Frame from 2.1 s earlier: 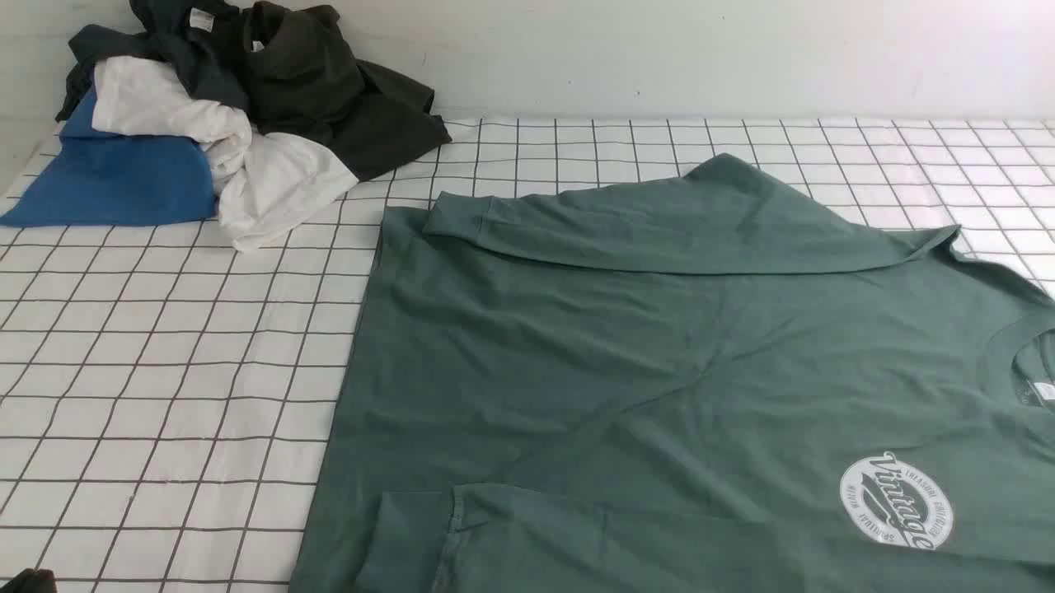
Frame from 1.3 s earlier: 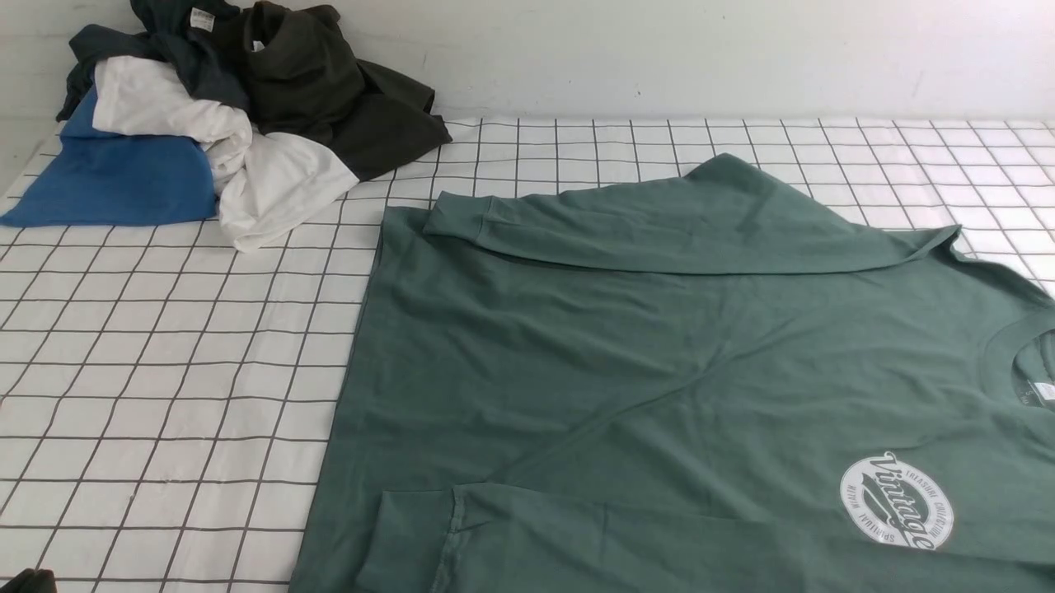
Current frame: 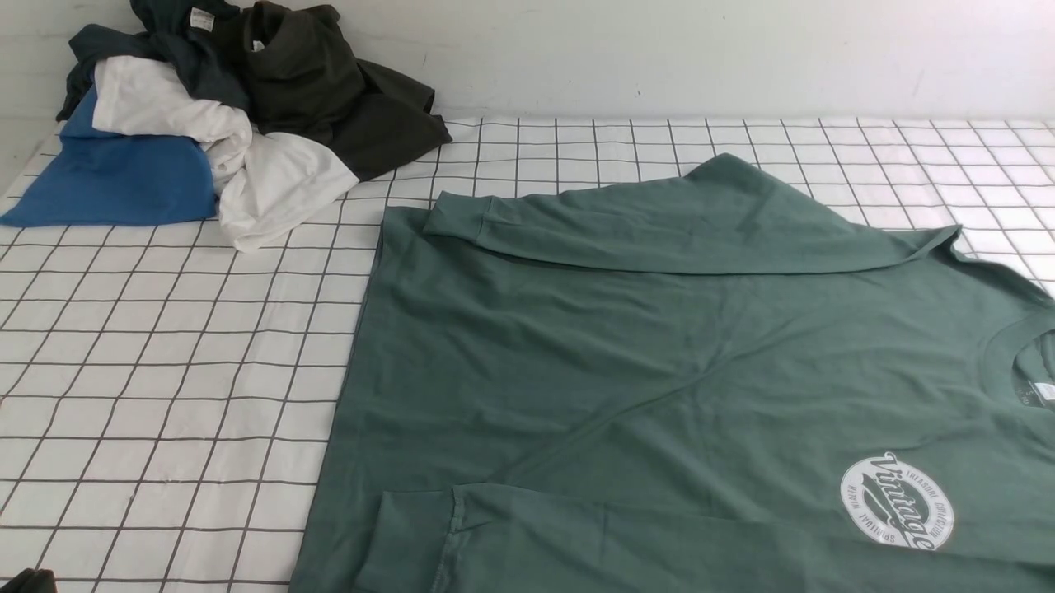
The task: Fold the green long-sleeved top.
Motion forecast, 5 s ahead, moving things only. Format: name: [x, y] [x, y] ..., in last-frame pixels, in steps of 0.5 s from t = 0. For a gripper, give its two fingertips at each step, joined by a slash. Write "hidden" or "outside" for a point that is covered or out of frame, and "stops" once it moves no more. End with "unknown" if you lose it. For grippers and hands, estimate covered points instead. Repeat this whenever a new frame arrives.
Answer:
robot's left gripper: outside outside [116, 566]/[116, 565] [108, 542]/[108, 542] [151, 509]/[151, 509] [245, 529]/[267, 544] [366, 501]/[422, 534] [392, 524]/[414, 536] [440, 378]/[445, 381] [406, 301]/[410, 304] [383, 255]/[429, 272]
robot's right gripper: outside outside outside outside outside [1005, 458]/[1005, 458] [959, 578]/[959, 578] [950, 553]/[950, 553] [956, 538]/[956, 538] [981, 518]/[981, 518] [949, 431]/[949, 431]

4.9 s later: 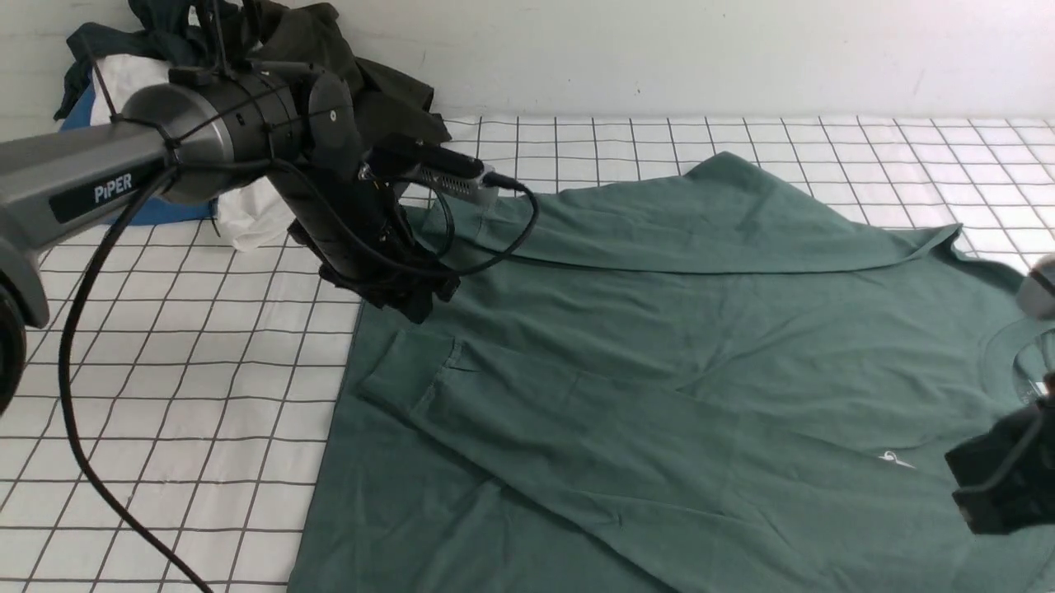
robot's left gripper: [391, 299]/[423, 312] [383, 202]/[433, 207] [443, 222]/[477, 216] [466, 189]/[469, 189] [412, 176]/[415, 176] [401, 218]/[430, 221] [400, 219]/[431, 223] [400, 220]/[432, 223] [417, 219]/[422, 219] [419, 179]/[446, 183] [448, 171]/[492, 177]
robot's right gripper: [968, 468]/[968, 468] [881, 382]/[881, 382] [866, 410]/[866, 410] [868, 413]/[868, 413] [851, 422]/[851, 422] [937, 288]/[943, 287] [858, 172]/[917, 158] [847, 242]/[899, 237] [906, 212]/[909, 211] [980, 196]/[987, 196] [980, 169]/[1015, 168]

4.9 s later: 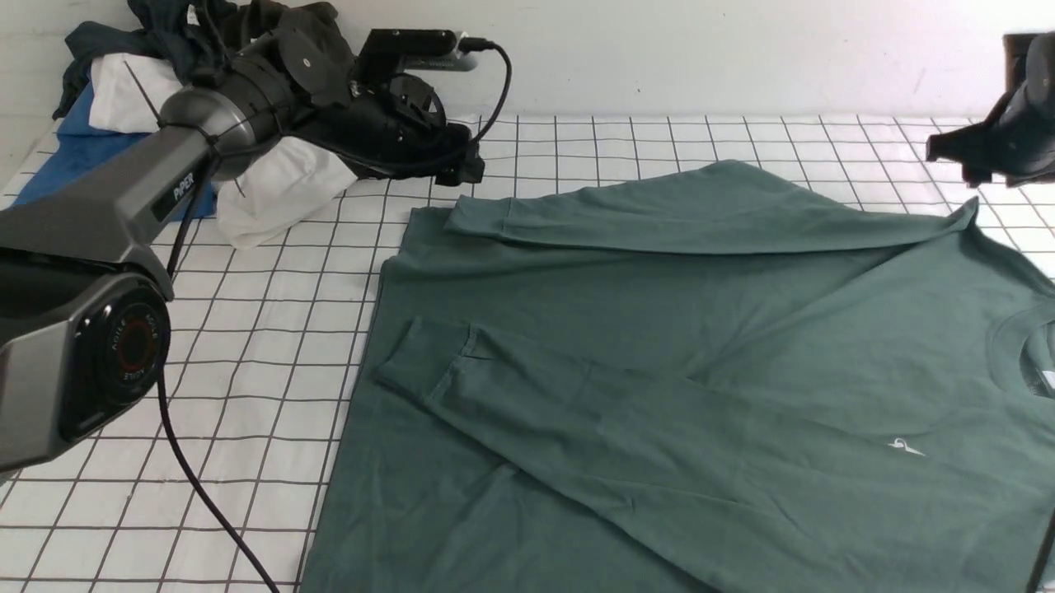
green long-sleeved top: [697, 399] [697, 399] [697, 401] [695, 408] [693, 416] [692, 418] [692, 418] [689, 419] [677, 423] [665, 427] [646, 434]
robot's left gripper: [440, 168]/[486, 174] [466, 216]/[497, 218] [489, 212]/[491, 212] [470, 185]/[472, 185] [394, 317]/[396, 318] [383, 403]/[390, 407] [405, 406]/[434, 439] outside outside outside outside
robot's right gripper: [976, 177]/[1011, 177] [1025, 83]/outside [1030, 105]/outside outside outside outside [874, 402]/[912, 379] [933, 552]/[968, 522] [935, 558]/[968, 526] [936, 559]/[969, 525] [930, 569]/[959, 525]

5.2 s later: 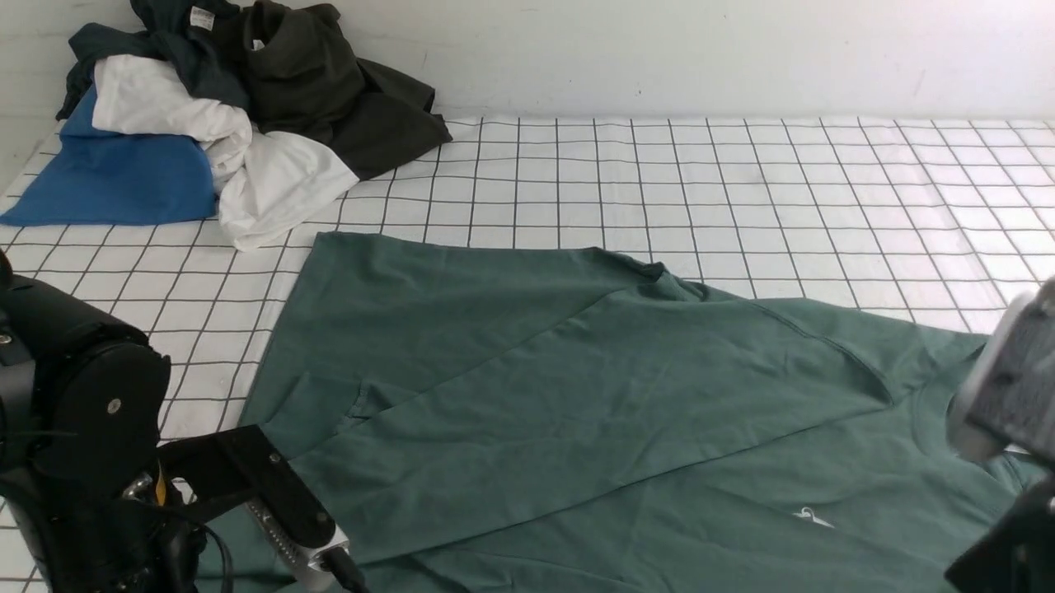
green long-sleeved top: [633, 438] [633, 438] [633, 438] [621, 427] [606, 379] [615, 343] [636, 331] [636, 333] [636, 333] [635, 331] [655, 320]
robot's left gripper: outside outside outside outside [183, 291]/[185, 293] [273, 201]/[274, 202] [305, 227]/[315, 234] [287, 154]/[329, 171] [445, 175]/[445, 175] [454, 185]/[454, 185] [427, 170]/[427, 170]
robot's right gripper: outside/[963, 585] outside outside [912, 590]/[913, 586] [911, 338]/[914, 336] [842, 240]/[844, 238] [827, 247]/[847, 237] [896, 221]/[940, 210] [981, 363]/[1033, 367] [947, 391]/[1012, 404] [1046, 280]/[1049, 279]

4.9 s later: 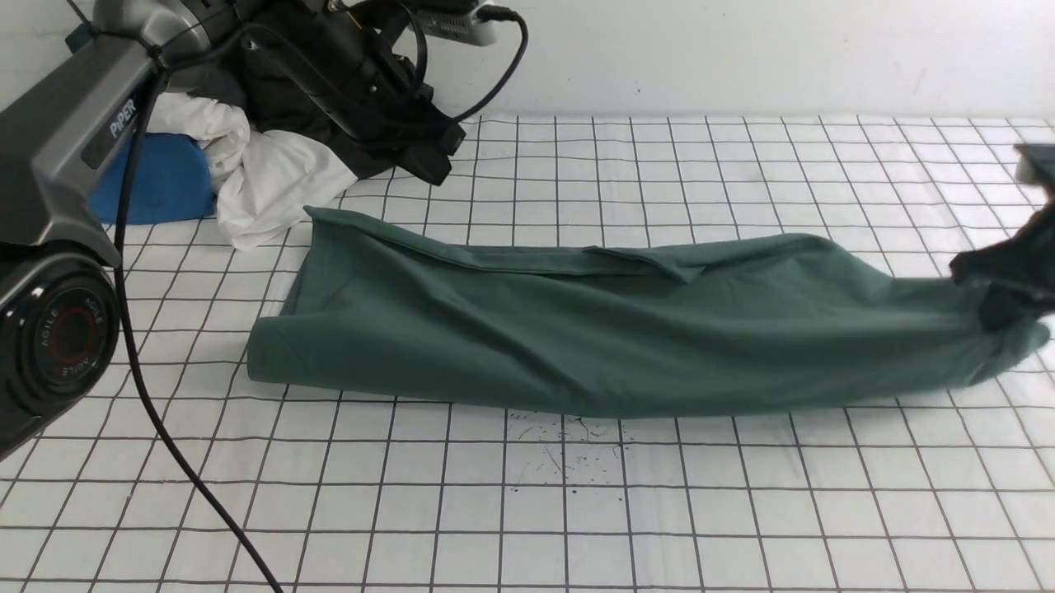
green long-sleeved top: [635, 323] [737, 308] [646, 310] [631, 333] stops
robot's left gripper: [441, 176]/[441, 176] [379, 145]/[379, 145] [291, 82]/[291, 82] [428, 114]/[428, 114] [482, 368]/[482, 368] [438, 146]/[438, 146] [122, 273]/[122, 273] outside outside stops
robot's right gripper: [994, 323]/[998, 323] [1031, 53]/[1035, 52] [508, 172]/[521, 164] [591, 119]/[638, 85] [750, 335]/[751, 335] [784, 272]/[784, 271] [1050, 85]/[1050, 85] outside outside outside outside

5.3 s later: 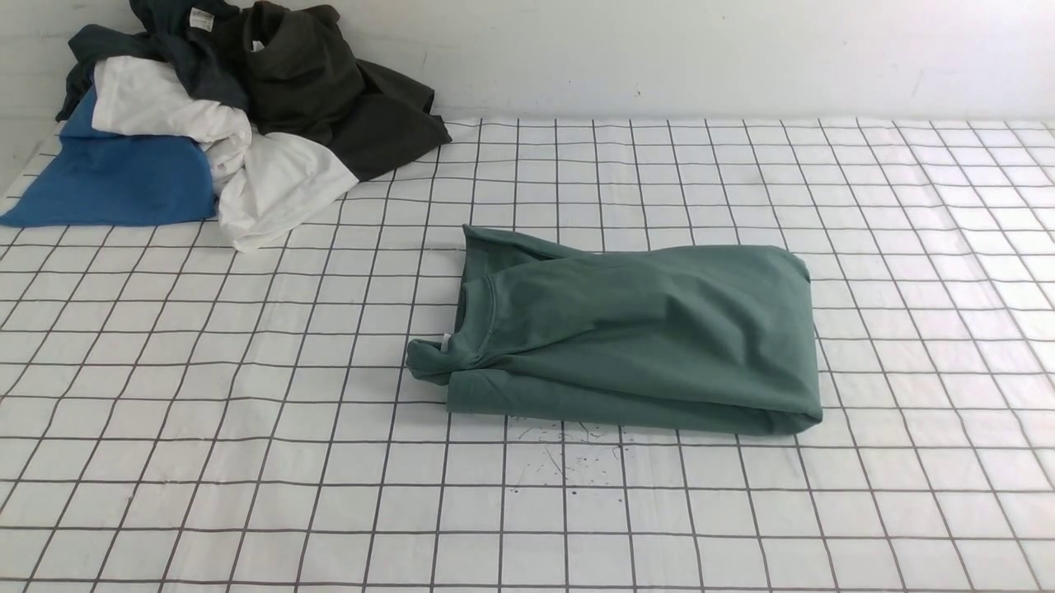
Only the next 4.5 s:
robot's left gripper: outside outside outside outside [23, 591]/[24, 591] stops

